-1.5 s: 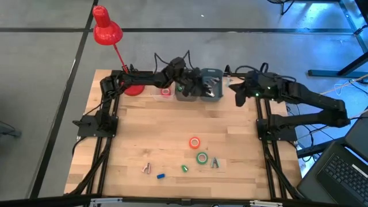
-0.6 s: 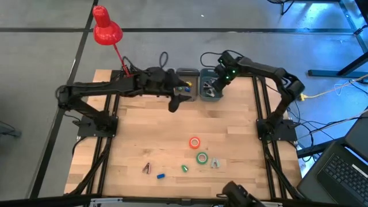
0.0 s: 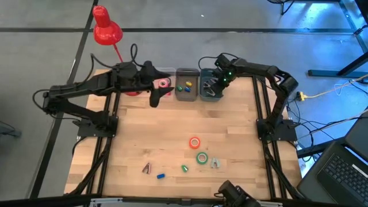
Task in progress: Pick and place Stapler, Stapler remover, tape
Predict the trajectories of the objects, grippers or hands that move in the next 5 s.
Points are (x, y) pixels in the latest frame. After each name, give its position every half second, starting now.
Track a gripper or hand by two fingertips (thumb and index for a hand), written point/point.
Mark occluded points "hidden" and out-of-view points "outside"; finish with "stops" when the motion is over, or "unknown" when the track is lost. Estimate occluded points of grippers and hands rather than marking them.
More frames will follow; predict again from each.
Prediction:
small blue cap: (161, 176) (161, 176) (161, 176) (161, 176) (161, 176) (161, 176) (161, 176) (163, 169) (169, 149) (181, 125) (191, 107)
robot's left gripper: (170, 76)/(174, 88) (168, 79)/(172, 91) (153, 99)/(158, 108) (150, 121)/(152, 130) (156, 156)/(155, 167) (159, 168)/(158, 179) (162, 172)/(161, 183) (162, 174)/(162, 176) (170, 151)/(170, 153) (195, 106)/(195, 108) (195, 96)/(195, 98)
robot's right gripper: (217, 90)/(217, 90) (216, 87)/(218, 85) (226, 124)/(227, 121) (217, 135)/(219, 133) (213, 113)/(215, 111) (210, 112)/(212, 110) (211, 113)/(213, 111) (211, 113)/(213, 111) (212, 114)/(213, 112) (209, 114)/(210, 112) (197, 104)/(198, 102)

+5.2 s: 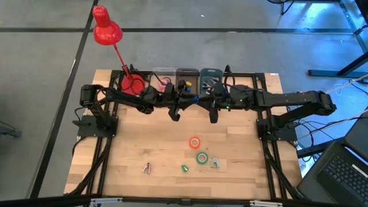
small blue cap: (195, 99) (196, 98) (196, 98) (197, 97) (199, 94) (201, 91) (203, 88) hidden (187, 88) (187, 88) hidden
robot's left gripper: (198, 98)/(198, 100) (198, 97)/(198, 99) (199, 96)/(198, 98) (199, 97)/(199, 99) (199, 97)/(199, 99) (200, 91)/(197, 101) (197, 88)/(193, 98) (193, 79)/(189, 89) (189, 75)/(184, 87) stops
robot's right gripper: (196, 103)/(197, 100) (195, 106)/(196, 101) (195, 104)/(196, 99) (195, 102)/(196, 98) (195, 101)/(195, 99) (196, 99)/(197, 97) (203, 88)/(204, 87) (189, 81)/(190, 79) (187, 79)/(188, 78) (185, 83)/(186, 81) (184, 86)/(188, 79)

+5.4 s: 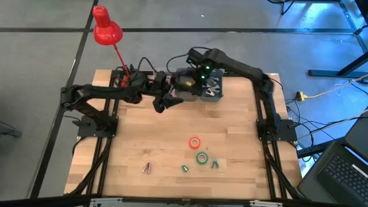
orange tape roll: (195, 143) (195, 143) (195, 143) (195, 143) (194, 142) (191, 138) (180, 108) (170, 79) (158, 71) (162, 80) (166, 89)
robot's left gripper: (190, 89)/(184, 100) (178, 115)/(176, 127) (187, 131)/(180, 141) (193, 142)/(184, 149) (191, 143)/(185, 147) (188, 141)/(187, 141) (195, 115)/(195, 116) (171, 82)/(172, 82) (160, 73)/(160, 73) (168, 85)/(168, 86) (167, 91)/(168, 92)
robot's right gripper: (193, 95)/(195, 89) (215, 113)/(219, 108) (218, 111)/(223, 108) (216, 108)/(220, 104) (215, 106)/(219, 102) (214, 106)/(218, 102) (217, 108)/(221, 103) (218, 108)/(222, 104) (216, 106)/(220, 101) stops

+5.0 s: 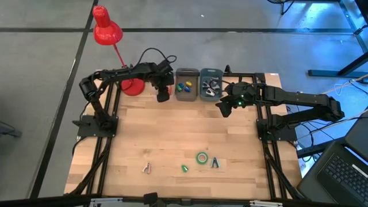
teal staple remover: (215, 163) (215, 163) (215, 163) (215, 163) (215, 163) hidden hidden hidden hidden (213, 84) (207, 78)
robot's left gripper: (167, 91)/(168, 92) (169, 95)/(169, 96) (163, 89)/(166, 96) (160, 122)/(161, 129) (167, 115)/(169, 123) (168, 105)/(171, 112) (168, 106)/(171, 113) (168, 107)/(170, 114) (167, 107)/(169, 114) (169, 105)/(171, 112) (169, 104)/(172, 111)
robot's right gripper: (216, 105)/(220, 100) (216, 105)/(220, 100) (218, 106)/(222, 102) (223, 123)/(228, 120) (220, 155)/(226, 153) (218, 165)/(224, 163) (217, 166)/(223, 164) (218, 163)/(218, 163) (223, 124)/(223, 124) (216, 85)/(216, 85) (212, 79)/(212, 79)

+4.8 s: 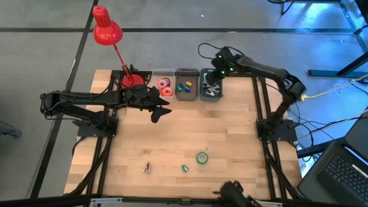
small green cap: (185, 168) (185, 168) (185, 168) (185, 168) (185, 168) (185, 168) (185, 168) (185, 168) (187, 145) (189, 98) hidden
robot's left gripper: (170, 104)/(172, 111) (169, 104)/(172, 111) (170, 105)/(172, 112) (175, 136)/(171, 145) (182, 154)/(174, 161) (186, 165)/(178, 170) (187, 165)/(181, 170) (185, 168)/(184, 169) (188, 145)/(187, 147) (190, 90)/(190, 91) (188, 86)/(187, 88)
robot's right gripper: (210, 78)/(210, 78) (212, 81)/(212, 81) (211, 77)/(215, 75) (220, 77)/(223, 74) (225, 76)/(229, 74) (223, 76)/(228, 74) (222, 78)/(226, 75) (222, 78)/(226, 75) (223, 78)/(227, 75) (226, 79)/(230, 76) (227, 77)/(232, 74)

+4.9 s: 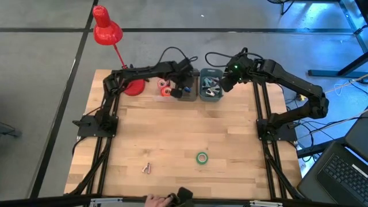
human hand: (171, 206)/(172, 197) (176, 206)/(178, 198) (181, 206)/(183, 198) outside outside outside outside outside outside outside outside
robot's left gripper: (187, 85)/(186, 86) (188, 94)/(187, 95) (192, 89)/(188, 95) (191, 85)/(191, 93) (178, 115)/(177, 122) (170, 104)/(171, 111) (167, 97)/(168, 104) (167, 96)/(168, 103) (166, 96)/(168, 103) (165, 122)/(166, 128) (185, 141)/(185, 147)
robot's right gripper: (227, 77)/(231, 74) (228, 76)/(232, 73) (228, 76)/(232, 73) (229, 79)/(233, 75) (222, 110)/(225, 107) (226, 164)/(229, 161) (218, 170)/(219, 167) (207, 159)/(207, 159) (196, 150)/(196, 150) (210, 127)/(210, 127) (225, 97)/(225, 97)

